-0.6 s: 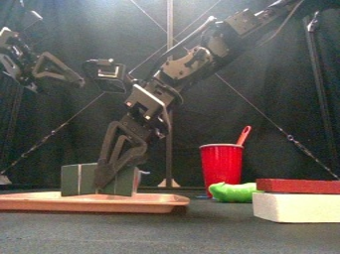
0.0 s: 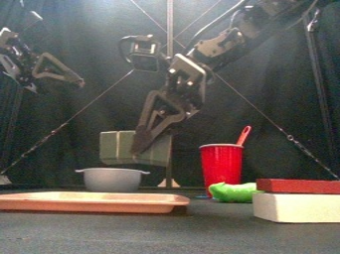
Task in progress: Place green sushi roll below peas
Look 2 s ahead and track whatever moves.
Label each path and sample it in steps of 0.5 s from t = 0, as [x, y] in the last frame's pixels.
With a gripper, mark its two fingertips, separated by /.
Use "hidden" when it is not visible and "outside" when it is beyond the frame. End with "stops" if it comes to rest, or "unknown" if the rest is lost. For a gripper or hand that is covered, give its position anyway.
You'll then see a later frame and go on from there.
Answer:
dark green sushi roll block: [135, 148] [211, 148] [244, 163] [250, 172] [255, 188]
right gripper: [134, 154]/[135, 152] [210, 154]/[207, 152] [245, 168]/[239, 165] [252, 177]/[245, 174] [257, 192]/[249, 188]

